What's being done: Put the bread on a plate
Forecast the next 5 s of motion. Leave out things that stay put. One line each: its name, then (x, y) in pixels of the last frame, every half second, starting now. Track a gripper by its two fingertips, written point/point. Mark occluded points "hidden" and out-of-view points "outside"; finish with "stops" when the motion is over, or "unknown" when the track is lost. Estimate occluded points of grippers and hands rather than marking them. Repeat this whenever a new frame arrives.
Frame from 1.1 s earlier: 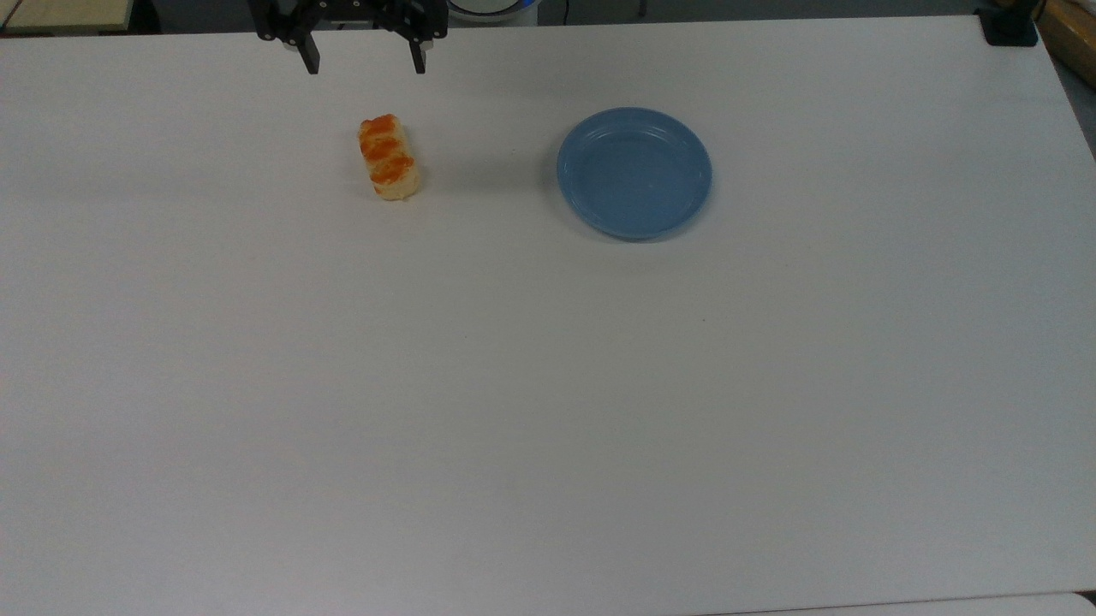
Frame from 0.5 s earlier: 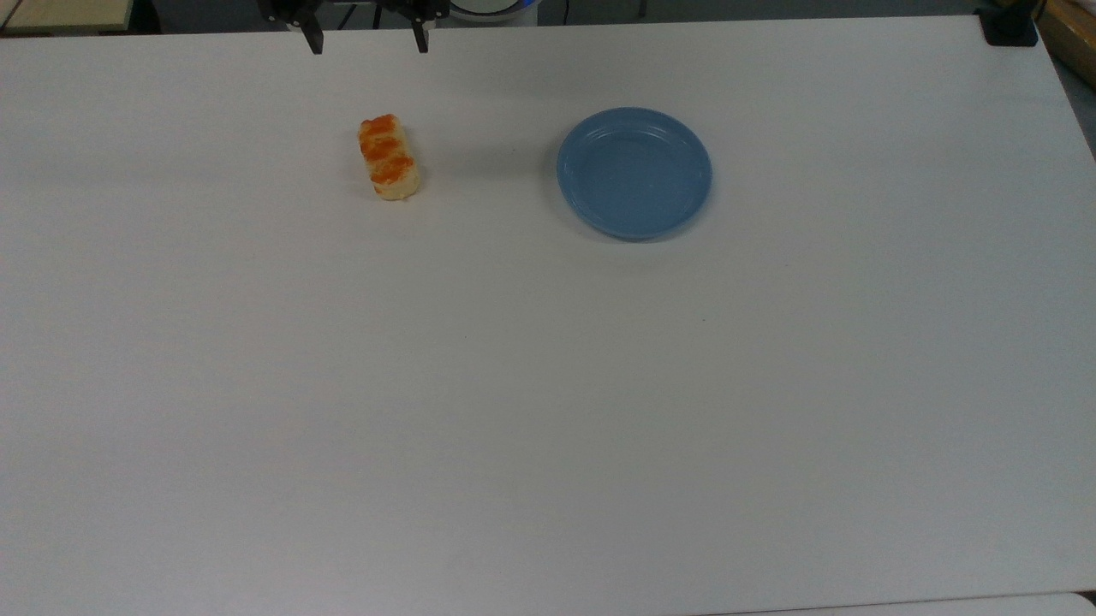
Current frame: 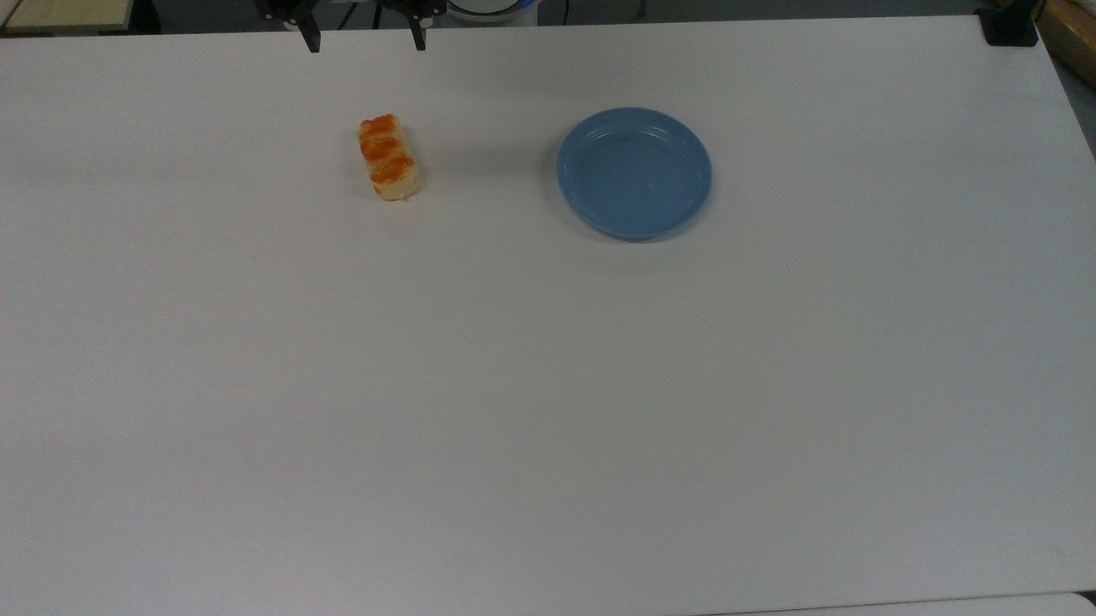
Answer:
toasted bread roll: (389, 157) (389, 157) (389, 157) (389, 157) (389, 157) (389, 157) (389, 157) (389, 157) (394, 159) (387, 161) (426, 162)
gripper: (320, 45)/(415, 43) (347, 55)/(440, 50) (390, 82)/(473, 72) (397, 101)/(473, 85) (324, 77)/(399, 60) (324, 87)/(397, 73) (356, 142)/(425, 134) (360, 162)/(427, 156) (383, 173)/(420, 170) (377, 174)/(398, 173) (414, 173)/(436, 172)

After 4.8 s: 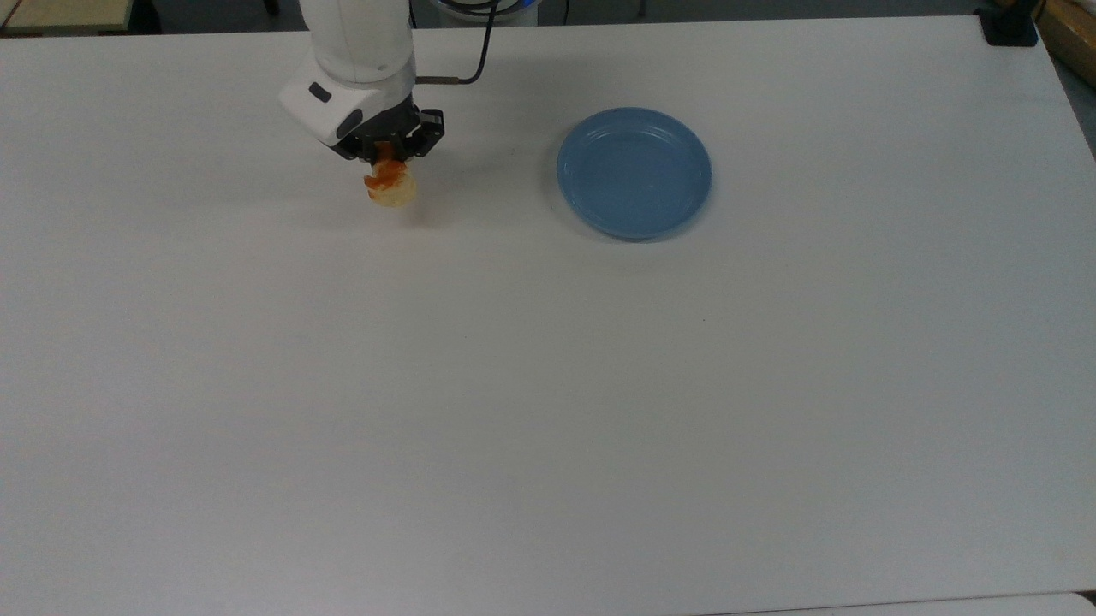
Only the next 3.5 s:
toasted bread roll: (387, 161) (509, 163) (598, 156) (636, 178) (649, 183) stops
gripper: (381, 173)/(403, 172) (501, 174)/(526, 173) (581, 165)/(616, 163) (618, 173)/(669, 169) (603, 169)/(673, 166) (479, 118)/(563, 121) (343, 75)/(436, 80) (323, 68)/(417, 70)

